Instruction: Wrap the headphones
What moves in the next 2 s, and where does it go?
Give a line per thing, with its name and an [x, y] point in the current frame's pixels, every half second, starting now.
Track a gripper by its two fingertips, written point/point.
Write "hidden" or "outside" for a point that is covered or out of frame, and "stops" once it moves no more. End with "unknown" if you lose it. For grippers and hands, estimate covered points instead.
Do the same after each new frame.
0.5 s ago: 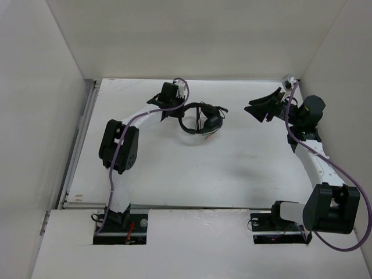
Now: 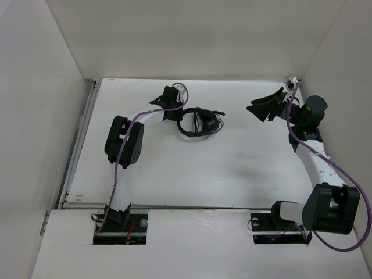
robot's left gripper: [180, 119]/[182, 119] [177, 116]/[184, 117] [148, 86]/[171, 93] [79, 130]/[106, 126] [60, 137]/[88, 129]
robot's right gripper: [247, 106]/[251, 101] [249, 107]/[253, 102] [269, 110]/[276, 106] [297, 126]/[318, 127] [323, 130]/[352, 136]

